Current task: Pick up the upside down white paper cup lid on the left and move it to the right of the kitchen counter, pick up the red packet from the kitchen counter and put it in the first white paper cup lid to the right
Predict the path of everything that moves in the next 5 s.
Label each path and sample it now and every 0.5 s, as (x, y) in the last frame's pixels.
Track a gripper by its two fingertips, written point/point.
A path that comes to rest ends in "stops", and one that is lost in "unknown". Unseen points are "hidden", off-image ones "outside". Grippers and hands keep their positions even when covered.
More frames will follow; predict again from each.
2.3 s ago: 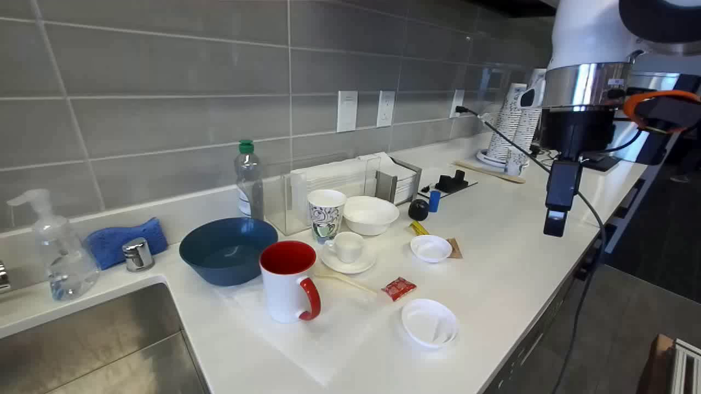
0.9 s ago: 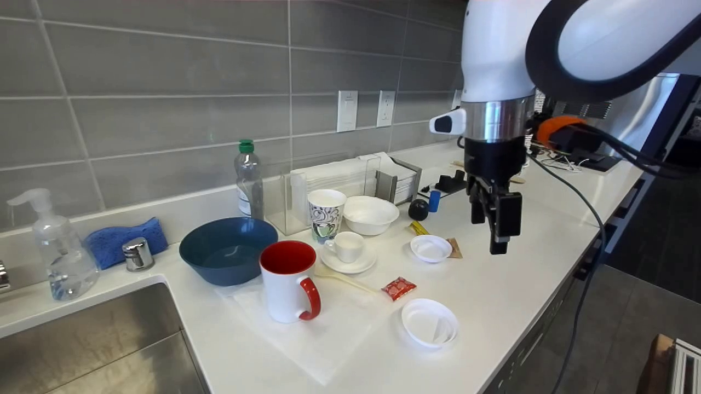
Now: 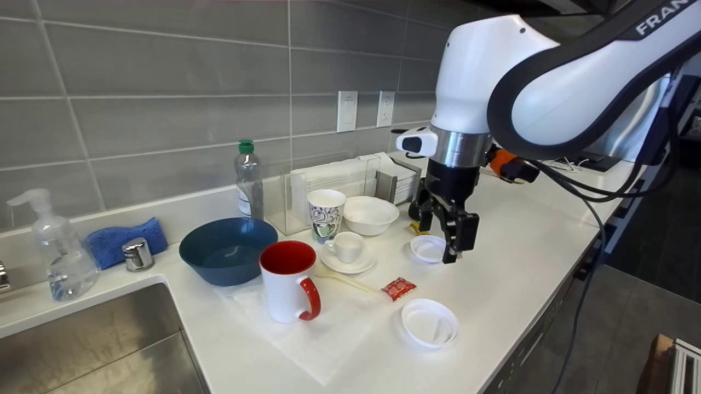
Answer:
white paper cup lid: (429, 323) (429, 315) (428, 308) (427, 306) (428, 308) (422, 307) (426, 317) (438, 331) stops
gripper: (427, 231)/(449, 261) (405, 257)/(428, 286) (400, 281)/(412, 296) (394, 275)/(410, 296) (392, 273)/(409, 294) (391, 267)/(409, 288) (391, 271)/(410, 294) (397, 286)/(418, 310) (407, 294)/(430, 316) (416, 309)/(427, 318) (424, 314)/(425, 314)

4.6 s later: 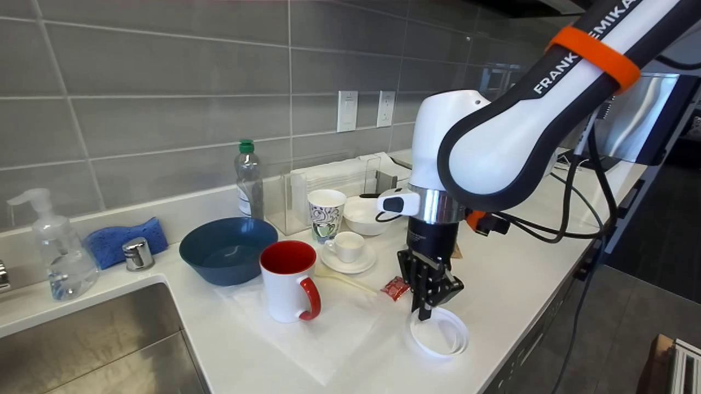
white paper cup lid: (439, 332) (446, 324) (493, 280) (533, 243) (527, 241) (515, 210) (495, 204) (476, 204) (467, 208) stops
gripper: (419, 313)/(426, 319) (425, 306)/(426, 307) (473, 252)/(474, 253) (534, 236)/(534, 236) (529, 237)/(529, 237) (522, 205)/(522, 205) (508, 199)/(507, 199) (491, 204)/(490, 203) (482, 201)/(467, 192) (517, 196)/(490, 189) (499, 205)/(477, 205)

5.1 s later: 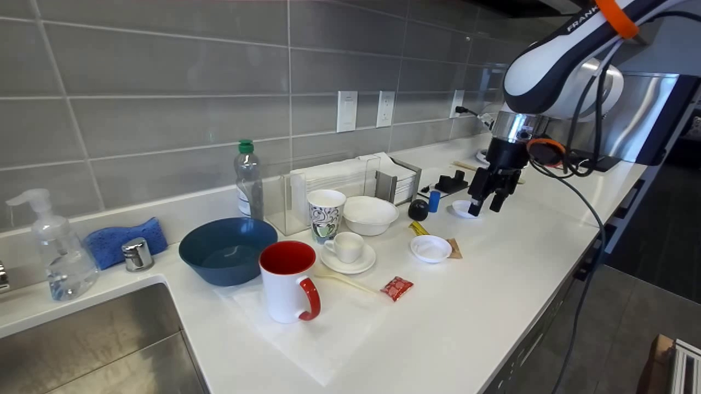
red packet: (396, 288) (396, 288) (396, 288) (396, 288) (396, 288) (396, 288) (395, 287) (396, 283) (419, 264) (443, 240) (450, 237)
gripper: (495, 211)/(475, 214) (488, 226)/(474, 240) (480, 227)/(472, 244) (431, 236)/(435, 261) (411, 247)/(431, 275) (392, 259)/(420, 284) (392, 278)/(406, 289) (398, 284)/(401, 286) (421, 267)/(422, 268) (448, 241)/(449, 243) (456, 240)/(457, 241)

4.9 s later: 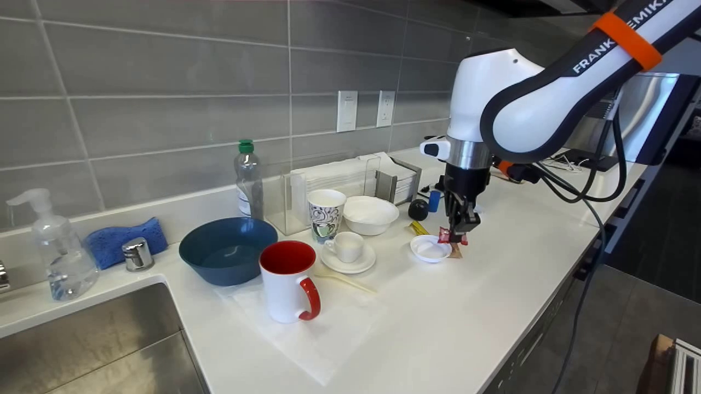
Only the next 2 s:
red packet: (452, 236) (444, 238) (438, 241) (435, 245) (431, 249)
gripper: (455, 240)/(456, 241) (450, 241)/(451, 242) (438, 244)/(439, 246) (432, 233)/(435, 247) (451, 211)/(450, 231)

